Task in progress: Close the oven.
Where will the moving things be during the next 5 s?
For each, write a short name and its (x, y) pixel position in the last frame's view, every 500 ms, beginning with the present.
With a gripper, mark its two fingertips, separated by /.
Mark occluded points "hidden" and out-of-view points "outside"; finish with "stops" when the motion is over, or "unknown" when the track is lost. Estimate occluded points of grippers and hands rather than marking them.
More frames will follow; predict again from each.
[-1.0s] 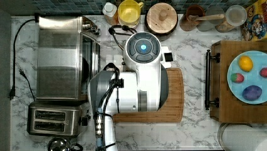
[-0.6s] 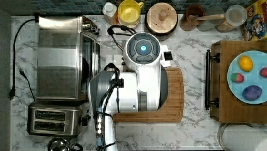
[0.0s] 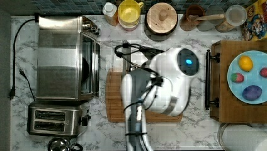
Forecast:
glass toaster oven door: (113, 69) (113, 69) (113, 69) (113, 69) (113, 69) (113, 69) (113, 69) (112, 69) (108, 68) (100, 67) (88, 67)
gripper: (141, 73)/(137, 73) (159, 72)/(157, 72) (154, 72)/(152, 72) (143, 72)/(141, 72) (134, 77)/(132, 77) (132, 74)/(130, 74) (132, 76)/(129, 76) (131, 76)/(129, 76) (123, 73)/(120, 73) (105, 68)/(102, 69) (87, 70)/(83, 71)

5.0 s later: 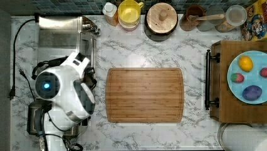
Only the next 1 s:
gripper: (87, 70)/(83, 71) (82, 70)/(78, 71) (84, 79)/(81, 80)

